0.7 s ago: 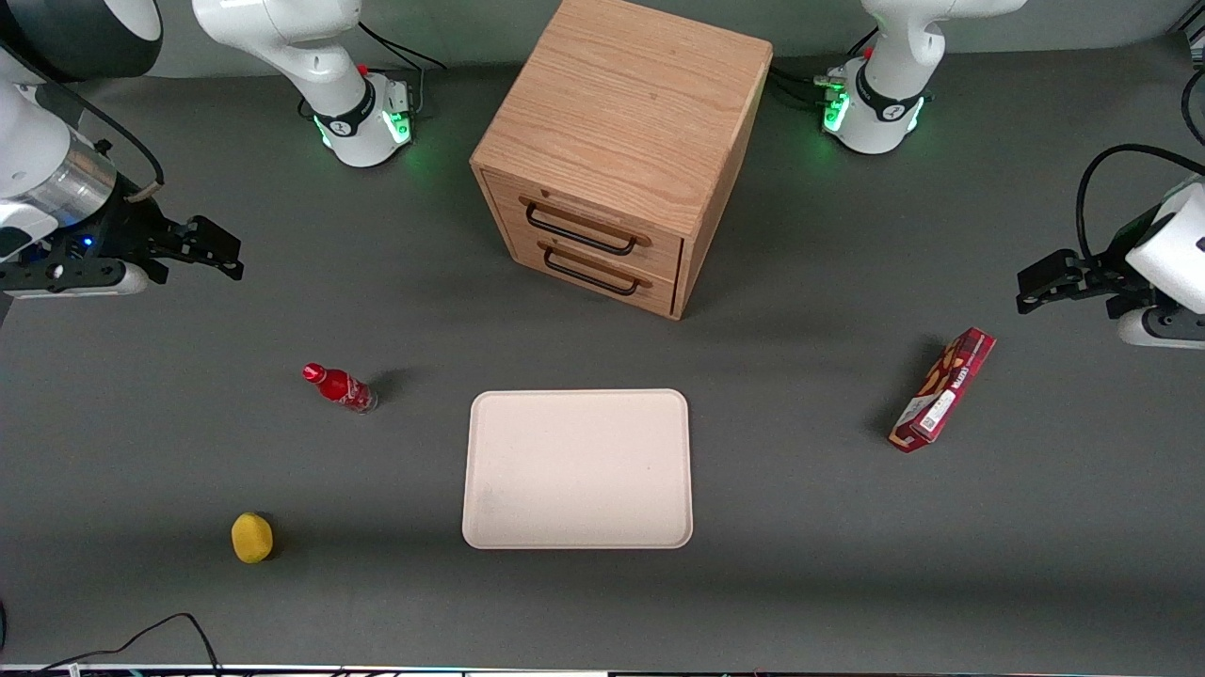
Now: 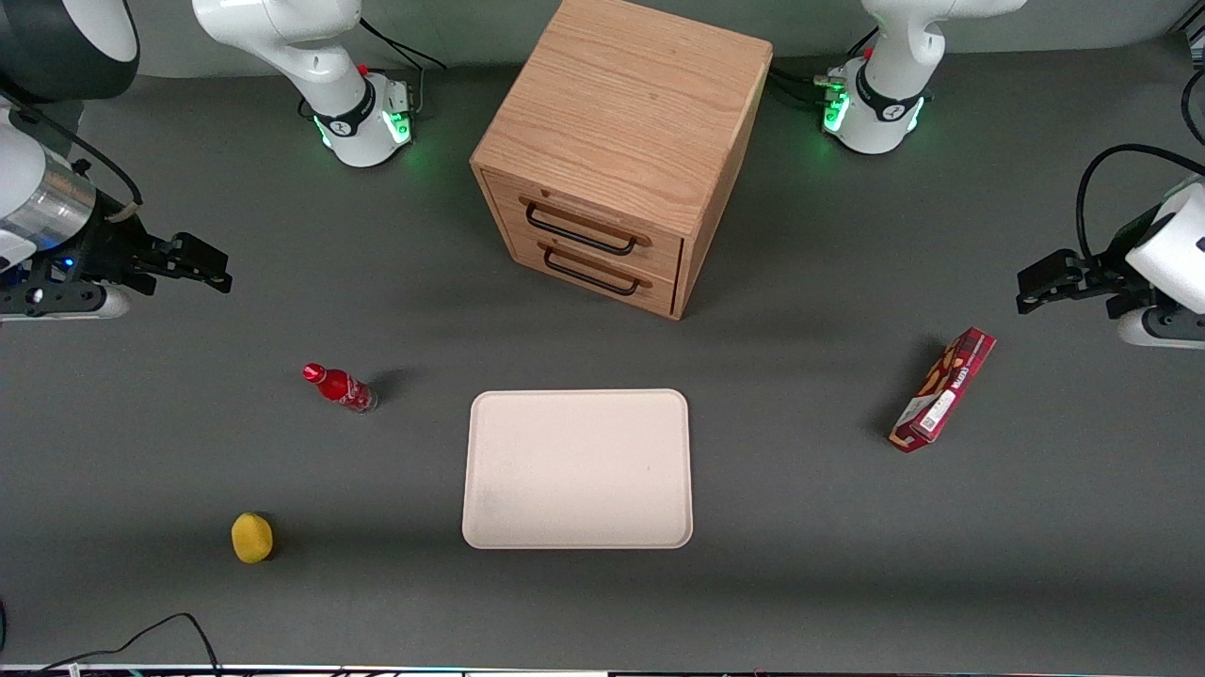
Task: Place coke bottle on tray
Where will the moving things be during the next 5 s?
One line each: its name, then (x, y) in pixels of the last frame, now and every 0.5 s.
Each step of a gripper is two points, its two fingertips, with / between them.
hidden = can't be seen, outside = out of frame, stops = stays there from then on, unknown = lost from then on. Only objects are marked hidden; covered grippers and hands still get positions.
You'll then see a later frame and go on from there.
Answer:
red coke bottle: (341, 387) (341, 387) (341, 387) (341, 387) (316, 376) (267, 353) (264, 356) (353, 417) (442, 478) (486, 508) (486, 508)
gripper: (159, 288)/(229, 286) (214, 344)/(276, 342) (284, 374)/(338, 370) (300, 373)/(336, 371) (305, 371)/(323, 369) (196, 315)/(219, 313) (247, 353)/(271, 353) (426, 460)/(447, 463) (452, 494)/(471, 498) (454, 493)/(479, 498) (391, 457)/(450, 470)

